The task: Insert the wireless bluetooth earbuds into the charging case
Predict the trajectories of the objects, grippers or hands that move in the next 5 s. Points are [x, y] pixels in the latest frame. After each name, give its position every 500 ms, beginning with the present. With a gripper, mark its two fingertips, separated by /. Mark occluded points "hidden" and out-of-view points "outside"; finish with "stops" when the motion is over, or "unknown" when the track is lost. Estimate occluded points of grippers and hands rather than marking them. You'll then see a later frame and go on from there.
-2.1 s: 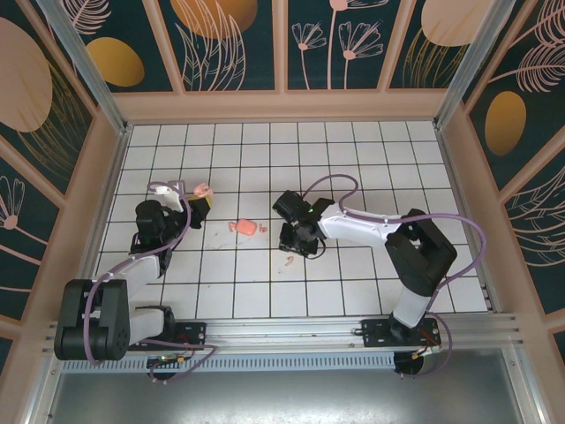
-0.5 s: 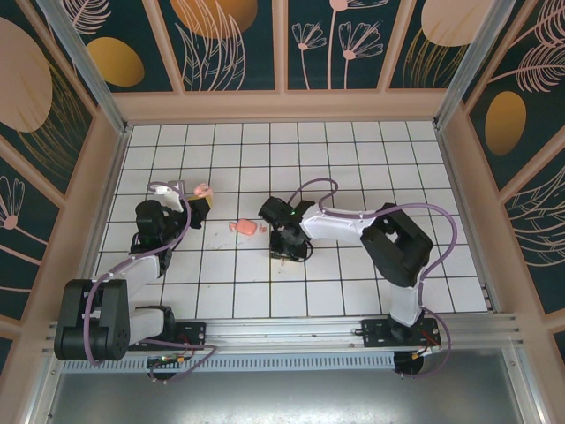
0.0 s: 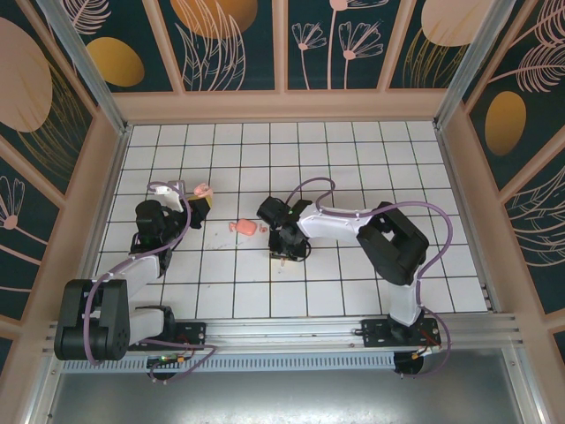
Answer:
round pale pink charging case: [202, 192] [211, 191] [231, 195] [252, 200] stops
robot's left gripper: [205, 197]/[207, 197] [213, 197]/[216, 198] [242, 206]/[244, 208] [258, 206]/[260, 210] stops
robot's right gripper: [279, 257]/[286, 258] [282, 244]/[287, 245] [278, 202]/[282, 201] [261, 197]/[265, 194] [255, 198]/[258, 196] [254, 195]/[257, 192] [254, 194]/[257, 192] [254, 198]/[257, 195] [251, 202]/[259, 194] [256, 191]/[269, 180] [254, 192]/[265, 184]

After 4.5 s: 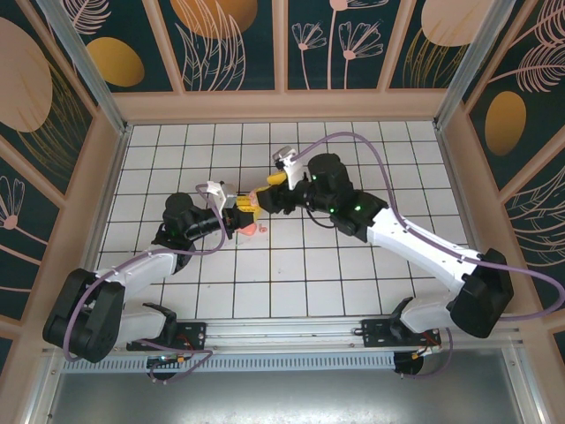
round pale pink charging case: [255, 199] [256, 201] [257, 202] [262, 198] [275, 185] [298, 187] [311, 197] [314, 201] stops
robot's left gripper: [259, 203]/[260, 207] [259, 204]/[260, 208] [259, 205]/[260, 209] [260, 202]/[262, 205] [272, 186]/[275, 186] [301, 192]/[303, 192] [315, 200]/[318, 200] [314, 206]/[317, 205] [315, 204]/[319, 203] [307, 206]/[318, 206] [282, 188]/[299, 191]
robot's right gripper: [256, 192]/[268, 181] [254, 192]/[265, 184] [255, 197]/[260, 192] [292, 177]/[301, 178] [324, 190]/[334, 194] [338, 204]/[348, 209] [341, 207]/[351, 212] [342, 211]/[352, 216] [347, 210]/[357, 215] stops

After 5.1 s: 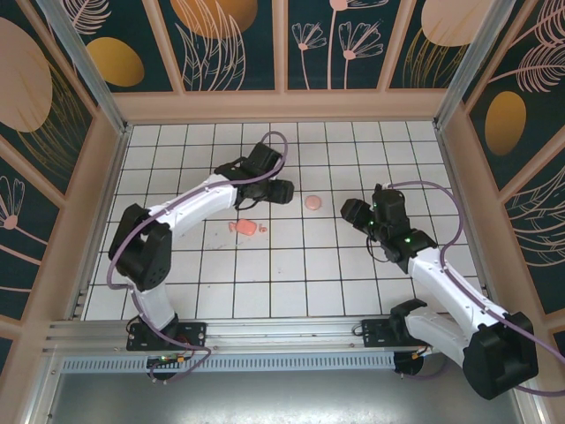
rectangular coral charging case: [246, 227] [246, 227] [246, 227] [247, 227] [247, 228] [247, 228] hidden [260, 214] [264, 214] [270, 214] [276, 215]
robot's left gripper: [269, 190]/[287, 193] [232, 215]/[253, 220] [235, 222]/[255, 227] [236, 224]/[255, 229] [239, 224]/[257, 229] [239, 227]/[256, 232] [239, 224]/[253, 229] [250, 210]/[262, 218] [267, 206]/[277, 219] stops
robot's right gripper: [346, 206]/[358, 213] [331, 207]/[344, 214] [331, 207]/[345, 214] [331, 207]/[345, 214] [331, 208]/[344, 214] [331, 208]/[344, 215] [326, 207]/[340, 213] [308, 200]/[319, 204] [279, 202]/[288, 203] [273, 210]/[280, 210] [274, 212]/[277, 212]

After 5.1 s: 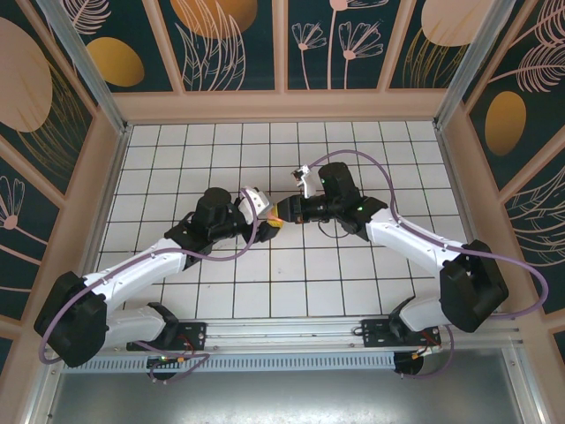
rectangular coral charging case: [277, 215] [290, 216] [290, 224] [290, 231] [291, 236] [291, 238] [296, 233] stops
robot's left gripper: [270, 206]/[280, 221] [272, 206]/[283, 227] [275, 216]/[281, 235] [284, 225]/[285, 245] [287, 237]/[287, 245] [288, 237]/[288, 242] [291, 233]/[291, 239] [292, 231]/[292, 239] [292, 233]/[292, 247] [292, 236]/[292, 244] [291, 234]/[292, 242]
robot's right gripper: [274, 212]/[277, 212] [292, 214]/[294, 213] [297, 221]/[298, 217] [297, 237]/[297, 233] [295, 241]/[294, 236] [301, 240]/[301, 226] [305, 241]/[306, 225] [302, 235]/[302, 230] [301, 236]/[301, 231] [300, 238]/[300, 233] [300, 233]/[301, 221]

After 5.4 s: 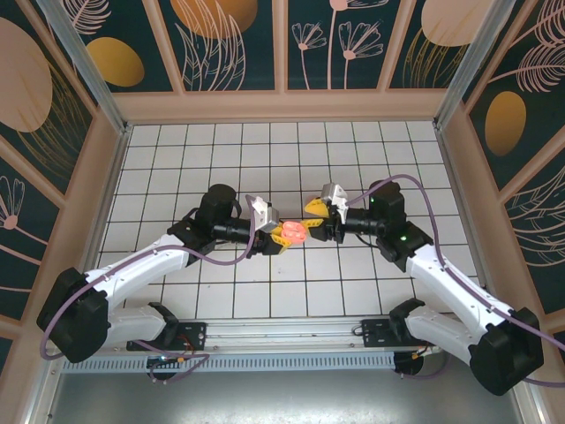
rectangular coral charging case: [293, 232] [291, 226] [265, 210] [233, 198] [217, 193] stops
robot's left gripper: [291, 236]/[291, 243] [290, 230]/[290, 236] [268, 215]/[271, 219] [230, 200]/[234, 202] [216, 200]/[221, 200] stops
robot's right gripper: [302, 222]/[305, 210] [306, 220]/[312, 206] [304, 203]/[312, 196] [273, 215]/[284, 212] [260, 221]/[270, 219] [252, 224]/[261, 222] [249, 232]/[257, 229] [250, 239]/[258, 236] [266, 244]/[277, 243] [263, 239]/[274, 238] [260, 235]/[269, 235]

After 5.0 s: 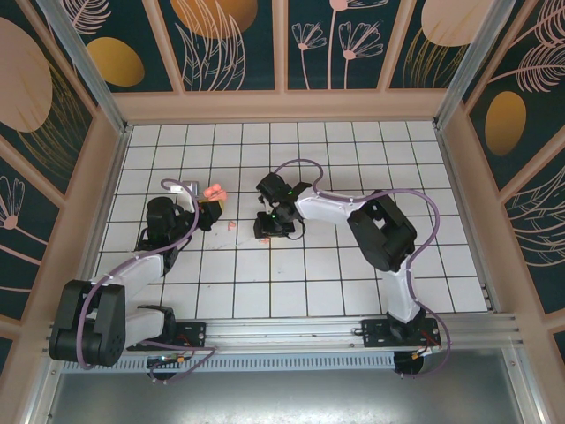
coral earbud: [264, 239] [264, 239] [264, 239] [264, 240] [264, 240] [266, 247] [272, 256] stops
robot's right gripper: [260, 235]/[269, 235] [254, 229]/[264, 229] [249, 226]/[259, 225] [250, 235]/[259, 233] [248, 242]/[256, 239] [250, 249]/[257, 246] [258, 260]/[266, 256] [274, 258]/[285, 257] [273, 256]/[283, 256] [266, 251]/[275, 251] [265, 246]/[276, 245]

